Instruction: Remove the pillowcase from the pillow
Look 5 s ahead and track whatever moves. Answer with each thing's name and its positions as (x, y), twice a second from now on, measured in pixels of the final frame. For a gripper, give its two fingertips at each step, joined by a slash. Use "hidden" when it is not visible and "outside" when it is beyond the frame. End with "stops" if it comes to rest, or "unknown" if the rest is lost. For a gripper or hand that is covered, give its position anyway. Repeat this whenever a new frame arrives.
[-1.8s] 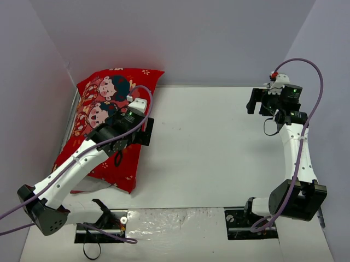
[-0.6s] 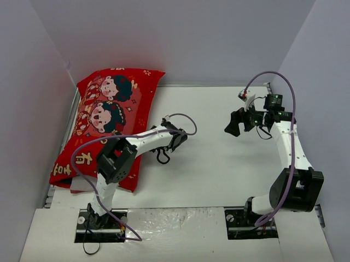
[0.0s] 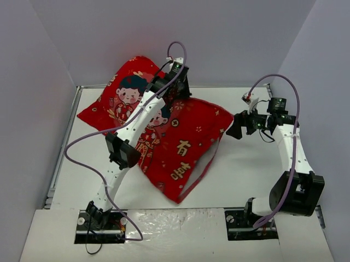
red patterned pillowcase: (156, 127) (155, 124) (155, 124) (155, 124) (155, 124) (152, 115) (151, 115) (151, 115) (149, 115) (162, 122) (170, 127)
left gripper: (190, 96)/(186, 96) (182, 67)/(169, 69) (194, 169)/(180, 140) (204, 167)/(193, 147) (193, 163)/(188, 153) (167, 128)/(165, 125) (173, 116)/(172, 114) (176, 118)/(174, 115) (178, 123)/(177, 120) (182, 97)/(172, 97) (151, 79)/(138, 82)
right gripper: (227, 133)/(240, 139) (225, 129)/(240, 135) (231, 128)/(244, 133) (230, 130)/(243, 135) (223, 134)/(237, 140) (213, 142)/(228, 146) (207, 145)/(220, 147) (199, 136)/(215, 143) (197, 127)/(211, 136) (216, 125)/(222, 132) (229, 126)/(231, 133)

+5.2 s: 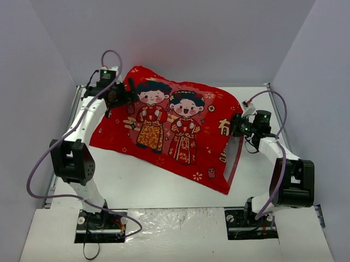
red patterned pillowcase: (170, 127) (170, 127) (172, 127) (181, 127) (181, 127) (178, 130) (167, 135) (159, 141) stops
left gripper: (131, 78)/(118, 82) (109, 77)/(121, 95) (112, 97)/(116, 104) (91, 96)/(108, 112) (112, 97)/(121, 106) (127, 103)/(128, 105) (103, 118)/(104, 120) (95, 122)/(95, 124) (84, 93)/(104, 109) (181, 97)/(171, 100) (211, 119)/(199, 127)
right gripper: (231, 127)/(233, 135) (231, 127)/(233, 135) (234, 126)/(237, 134) (243, 125)/(246, 133) (243, 125)/(245, 133) (243, 126)/(245, 134) (234, 125)/(238, 128) (236, 121)/(238, 124) (230, 113)/(241, 120) (227, 117)/(239, 125) (225, 118)/(231, 124)

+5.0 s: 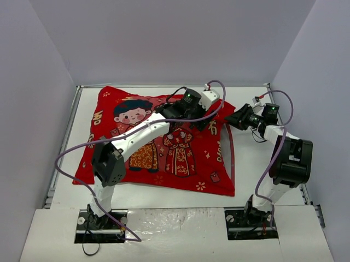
red patterned pillowcase: (157, 142) (157, 142) (157, 142) (156, 142) (156, 142) (154, 141) (153, 141) (149, 141) (146, 140) stops
white pillow: hidden hidden hidden hidden (156, 141) (154, 141) (154, 141) (150, 140) (148, 139) stops
left gripper: (212, 120)/(200, 129) (212, 119)/(201, 128) (218, 120)/(210, 128) (215, 120)/(210, 124) (201, 119)/(197, 121) (199, 113)/(196, 115) (203, 111)/(199, 114) (205, 107)/(202, 109) (205, 100)/(202, 101) (203, 91)/(200, 93) (194, 73)/(184, 76)
right gripper: (225, 118)/(231, 124) (222, 110)/(227, 115) (222, 108)/(225, 115) (220, 108)/(225, 114) (228, 120)/(234, 124) (218, 129)/(226, 134) (213, 122)/(220, 130) (208, 122)/(217, 133) (209, 125)/(216, 134) (206, 126)/(210, 131) (205, 127)/(207, 131)

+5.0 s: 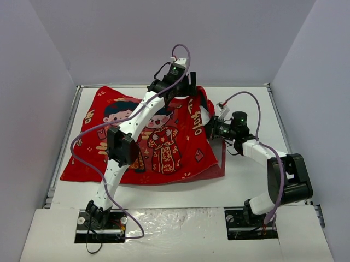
red patterned pillowcase: (145, 138) (146, 139) (148, 140) (158, 146) (160, 145) (161, 145) (162, 135) (165, 128) (173, 126) stops
white pillow: (149, 137) (150, 138) (153, 139) (164, 143) (165, 142) (167, 141) (169, 134) (174, 128) (182, 126) stops
left gripper: (193, 72)/(183, 75) (204, 78)/(193, 79) (195, 98)/(190, 99) (176, 84)/(164, 86) (170, 101)/(158, 101) (157, 134)/(147, 131) (144, 139)/(139, 136) (136, 136)/(133, 134) (131, 120)/(120, 123) (157, 140)/(143, 141) (151, 129)/(140, 130)
right gripper: (205, 127)/(207, 131) (204, 127)/(206, 131) (208, 126)/(210, 130) (218, 124)/(220, 127) (220, 122)/(222, 126) (221, 121)/(223, 125) (220, 122)/(221, 125) (221, 121)/(222, 123) (229, 118)/(230, 120) stops

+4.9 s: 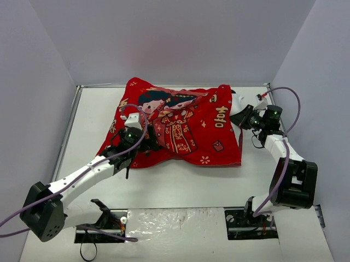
red patterned pillowcase: (173, 126) (172, 125) (163, 124) (165, 128) (162, 129) (161, 129) (162, 128) (160, 128) (171, 136) (169, 145) (178, 142)
white pillow: (183, 126) (183, 126) (181, 125) (191, 131) (185, 133) (184, 134) (182, 134) (182, 132) (195, 139) (201, 145) (207, 137)
left gripper: (152, 127)/(139, 129) (145, 137)/(143, 135) (119, 131)/(119, 133) (120, 131)/(120, 133) (94, 83)/(112, 96) (104, 74)/(122, 90) (122, 77)/(139, 92) (124, 96)/(125, 99) (119, 106)/(119, 108) (101, 117)/(101, 119) (76, 77)/(97, 90)
right gripper: (229, 118)/(230, 120) (229, 118)/(230, 121) (225, 119)/(226, 121) (242, 127)/(243, 129) (261, 130)/(262, 132) (236, 123)/(249, 129) (225, 127)/(239, 133) (227, 121)/(229, 123) (244, 126)/(245, 127) (255, 129)/(256, 131) (251, 114)/(253, 117)

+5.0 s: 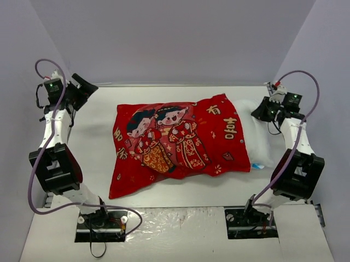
red patterned pillowcase: (178, 142) (174, 139) (173, 139) (173, 139) (169, 129) (165, 126) (134, 124) (140, 126) (147, 129) (161, 131) (155, 130)
white pillow: (207, 137) (202, 129) (201, 129) (201, 129) (196, 122) (200, 121) (163, 132) (167, 132) (177, 131) (193, 130) (186, 132)
left gripper: (74, 74)/(97, 88) (105, 100)/(120, 122) (140, 143)/(130, 152) (158, 164)/(138, 145) (143, 157)/(139, 152) (119, 138)/(119, 139) (100, 125)/(100, 128) (108, 133)/(107, 135) (110, 139)/(110, 142) (110, 142)/(110, 144) (107, 131)/(106, 134)
right gripper: (251, 114)/(253, 116) (251, 98)/(267, 104) (250, 128)/(265, 132) (245, 133)/(259, 135) (241, 129)/(244, 131) (254, 125)/(255, 126) (261, 127)/(273, 132) (217, 112)/(234, 114) (205, 117)/(217, 118) (227, 114)/(229, 116) (236, 113)/(248, 115)

